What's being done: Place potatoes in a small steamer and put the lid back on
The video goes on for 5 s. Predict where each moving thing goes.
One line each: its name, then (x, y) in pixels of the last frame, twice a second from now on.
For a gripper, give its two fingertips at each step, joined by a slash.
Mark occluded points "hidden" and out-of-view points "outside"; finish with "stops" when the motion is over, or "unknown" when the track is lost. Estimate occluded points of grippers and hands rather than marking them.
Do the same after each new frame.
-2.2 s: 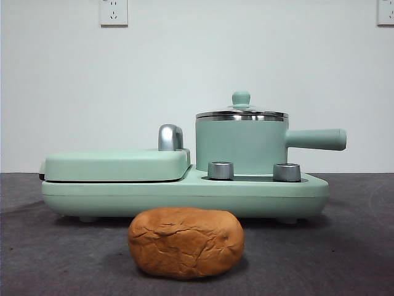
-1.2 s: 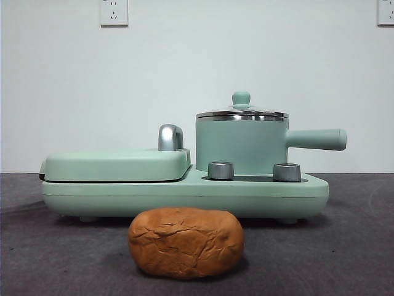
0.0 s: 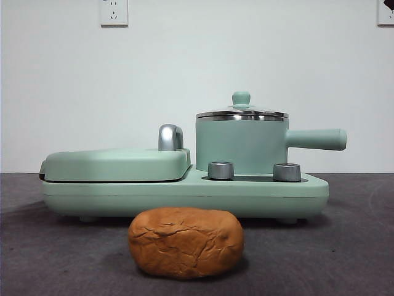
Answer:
glass lid with green knob: (242, 109) (242, 109) (242, 109) (242, 109) (242, 109) (242, 109) (242, 108) (240, 105) (215, 62) (160, 26) (105, 21)
left gripper: outside (145, 46)/(166, 34) (177, 62)/(201, 53) (222, 80)/(246, 74) (235, 91)/(258, 86) (235, 102)/(255, 98) (244, 105)/(253, 103) (243, 100)/(251, 98) (217, 48)/(225, 45) (163, 6)/(174, 3) outside
right gripper: (387, 6)/(392, 10) (384, 3)/(388, 5) (383, 2)/(386, 4) (383, 2)/(386, 4) (383, 2)/(386, 4) (383, 2)/(386, 4) (383, 2)/(386, 4) (383, 2)/(386, 4) (383, 2)/(386, 3) (362, 14)/(360, 5) (299, 69)/(298, 57)

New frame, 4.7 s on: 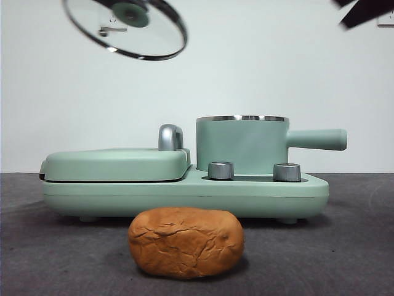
glass lid with green knob: (125, 23) (86, 19) (60, 16) (62, 13) (63, 12) stops
brown potato: (186, 242) (186, 242) (185, 242) (178, 236) (179, 236) (179, 241) (179, 236) (185, 183) (221, 120) (248, 83) (241, 106)
right gripper: (343, 26)/(337, 6) (259, 108)/(263, 101) (192, 193)/(202, 197) (178, 238)/(196, 229) (175, 204)/(187, 201) (176, 147)/(201, 152) (173, 218)/(196, 203) (178, 178)/(207, 167) (211, 116)/(244, 115) (237, 77)/(267, 82) (234, 104)/(255, 105)

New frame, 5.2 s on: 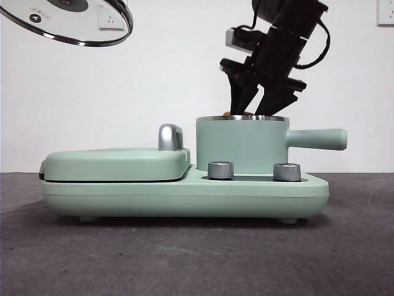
glass lid with green knob: (64, 9) (64, 11) (75, 24) (125, 49) (181, 63) (227, 73) (241, 97) (242, 107) stops
left gripper: outside outside outside (131, 33)/(143, 29) (185, 50)/(195, 47) (230, 64)/(239, 60) (244, 90)/(253, 86) (245, 103)/(254, 101) (235, 105)/(254, 103) (190, 79)/(212, 71) (78, 65)/(105, 55)
right gripper: (235, 126)/(251, 125) (244, 99)/(268, 101) (295, 47)/(326, 56) (361, 49)/(389, 59) (372, 43)/(393, 55) (374, 44)/(393, 55) (375, 44)/(393, 56) (377, 45)/(393, 57) (377, 46)/(393, 57) (377, 45)/(393, 57) (369, 50)/(393, 60)

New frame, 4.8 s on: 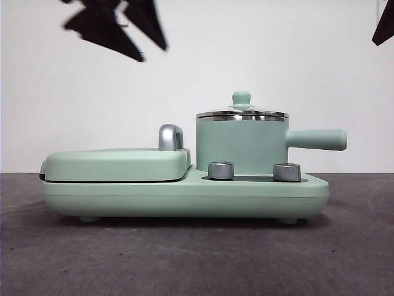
left gripper: (143, 61)/(166, 50) (1, 70)/(32, 60) outside outside outside outside outside outside outside outside outside
right gripper: (376, 45)/(393, 57) (362, 55)/(393, 63) (372, 54)/(382, 58) (372, 53)/(380, 57) (372, 52)/(379, 56) (372, 52)/(379, 56) (372, 52)/(379, 56) outside outside outside outside

